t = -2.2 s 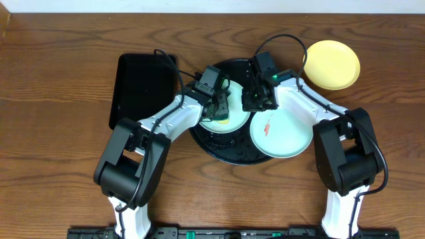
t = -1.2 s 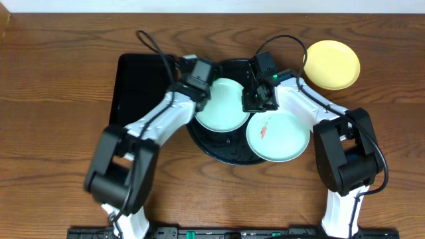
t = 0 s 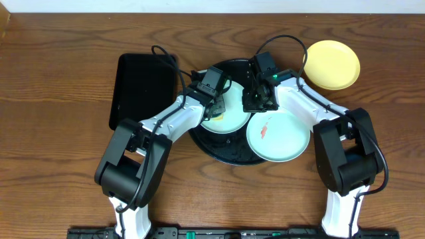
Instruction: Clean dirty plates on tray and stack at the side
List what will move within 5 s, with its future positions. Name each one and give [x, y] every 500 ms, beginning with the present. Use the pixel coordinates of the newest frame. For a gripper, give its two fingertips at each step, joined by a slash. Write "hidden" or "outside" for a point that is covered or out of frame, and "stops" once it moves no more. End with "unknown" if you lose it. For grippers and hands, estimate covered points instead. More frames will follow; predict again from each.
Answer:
mint green plate: [224, 107] [224, 107] [227, 98] [237, 79] [243, 69] [236, 88] [233, 96] [232, 95] [227, 93] stops
mint green plate: [278, 134] [278, 134] [278, 134] [278, 134] [278, 134] [278, 134] [278, 134] [275, 135] [264, 139] stops
green and yellow sponge: [216, 106] [191, 86] [157, 80] [133, 88] [133, 91] [167, 87] [200, 93] [220, 101] [214, 96] [198, 73] [211, 87]
robot's left gripper: [215, 97]/[217, 97] [196, 84]/[198, 84] [155, 60]/[158, 59] [118, 75]/[120, 73] [121, 78]/[123, 76] [161, 73]/[162, 72] [209, 86]/[211, 86] [234, 96]/[236, 96] [214, 86]/[216, 86] [200, 73]/[202, 73] [219, 64]/[222, 64]
robot's right gripper: [251, 107]/[251, 107] [251, 108]/[251, 108] [253, 95]/[253, 95] [261, 57]/[261, 57] [260, 51]/[260, 51] [270, 76]/[270, 76] [259, 95]/[259, 95] [259, 95]/[259, 95] [255, 96]/[255, 96] stops

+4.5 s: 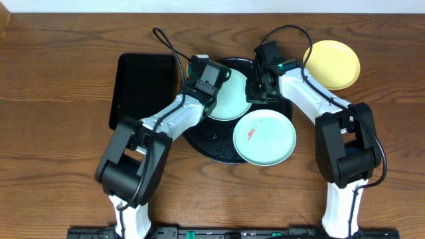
mint green plate: [224, 94] [226, 96] [227, 97] [226, 97] [233, 91] [258, 86] [272, 84] stops
green and yellow sponge: [198, 73] [211, 87] [221, 96] [203, 78] [160, 62] [129, 77] [123, 90] stops
robot's left gripper: [200, 73]/[202, 73] [219, 64]/[222, 64] [226, 86]/[228, 86] [204, 70]/[206, 70] [169, 48]/[172, 48] [118, 69]/[121, 67] [114, 75]/[116, 73] stops
robot's right gripper: [253, 97]/[253, 97] [254, 98]/[254, 98] [254, 98]/[254, 98] [254, 98]/[254, 98] [255, 91]/[255, 91] [262, 56]/[262, 56] [282, 62]/[310, 61] [303, 75]/[332, 82] [292, 83]/[308, 88] [293, 82]/[304, 85] [294, 81]/[302, 83]

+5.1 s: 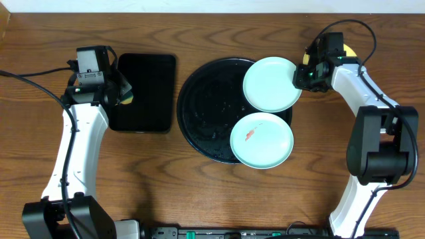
mint green plate: [273, 84] [267, 78] [245, 63] [234, 58] [242, 58] [277, 58] [361, 53] [346, 58] [331, 62] stops
robot's right gripper: [294, 81]/[299, 82] [294, 80]/[294, 80] [275, 52]/[275, 52] [251, 42]/[251, 42] [254, 39]/[254, 39] [312, 49]/[312, 49] [391, 72]/[391, 72] [344, 72]/[356, 82] [325, 68]/[350, 82] [285, 115]/[315, 133] [277, 154]/[300, 170]

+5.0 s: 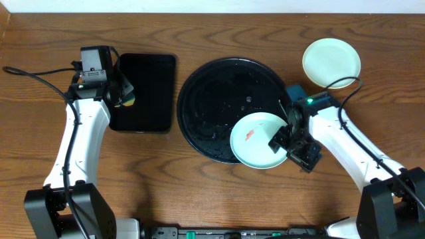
mint green plate: [262, 141] [257, 142] [252, 144] [241, 109] [226, 111] [233, 112] [234, 107] stops
green and yellow sponge: [126, 92] [126, 92] [126, 92] [127, 91] [136, 83] [179, 72] [218, 85] [240, 99] [232, 107] [208, 86] [213, 81]
robot's left gripper: [117, 78]/[119, 76] [117, 78]/[119, 76] [117, 77]/[119, 76] [117, 77]/[119, 75] [133, 70]/[135, 69] [181, 60]/[183, 59] [226, 79]/[229, 79] [248, 93]/[250, 93] [233, 99]/[235, 98] [206, 79]/[209, 79] [239, 79]/[242, 79]
robot's right gripper: [277, 154]/[300, 170] [276, 157]/[293, 171] [277, 164]/[277, 164] [267, 123]/[267, 123] [250, 109]/[250, 109] [262, 114]/[262, 114] [262, 110]/[262, 110] [260, 110]/[260, 110] stops

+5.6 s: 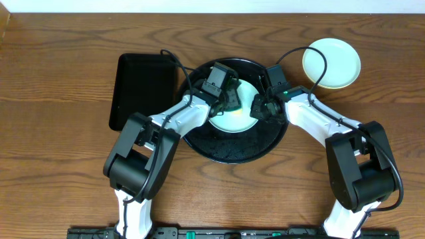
mint green plate: [232, 106] [232, 106] [232, 107] [232, 107] [232, 107] [237, 110] [248, 79] [257, 64] [263, 54] [278, 56] [328, 57]
green and yellow sponge: [232, 99] [218, 84] [203, 69] [224, 99] [209, 93] [159, 72] [134, 79] [131, 84] [132, 86] stops
robot's left gripper: [236, 90]/[238, 90] [217, 79]/[219, 79] [197, 48]/[199, 47] [231, 92]/[232, 92] [214, 92]/[216, 92] [162, 56]/[164, 55] [127, 65]/[128, 64] [125, 73]/[127, 72] stops
robot's right gripper: [260, 114]/[260, 114] [259, 115]/[259, 115] [261, 116]/[261, 116] [261, 116]/[261, 116] [261, 117]/[261, 117] [264, 117]/[264, 117] [276, 63]/[276, 63] [257, 39]/[257, 39] [251, 34]/[251, 34] [300, 43]/[300, 43] [371, 58]/[371, 58]

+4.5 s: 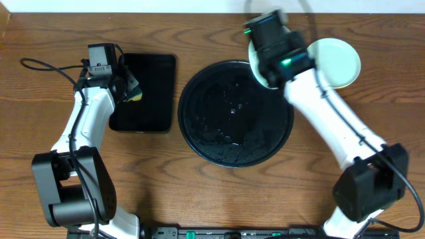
mint green plate: [274, 56] [325, 57] [346, 59] [340, 60] [332, 62] stops
green and yellow sponge: [133, 88] [133, 88] [133, 88] [133, 88] [134, 87] [136, 87] [137, 90] [138, 93] stops
robot's left gripper: [126, 74]/[127, 73] [126, 74]/[127, 73] [126, 74]/[127, 73] [126, 74]/[128, 73] [127, 74]/[128, 73] [130, 72]/[132, 71] [134, 87]/[149, 77] [110, 69]/[133, 56] [109, 82]/[134, 68] stops
robot's right gripper: [296, 41]/[296, 41] [368, 55]/[368, 55] [371, 73]/[371, 73] [365, 70]/[367, 72] [339, 63]/[361, 82] [301, 55]/[330, 66] [292, 62]/[321, 72] [310, 64]/[344, 74] [302, 86]/[341, 92] [286, 95]/[322, 101] [285, 97]/[320, 101]

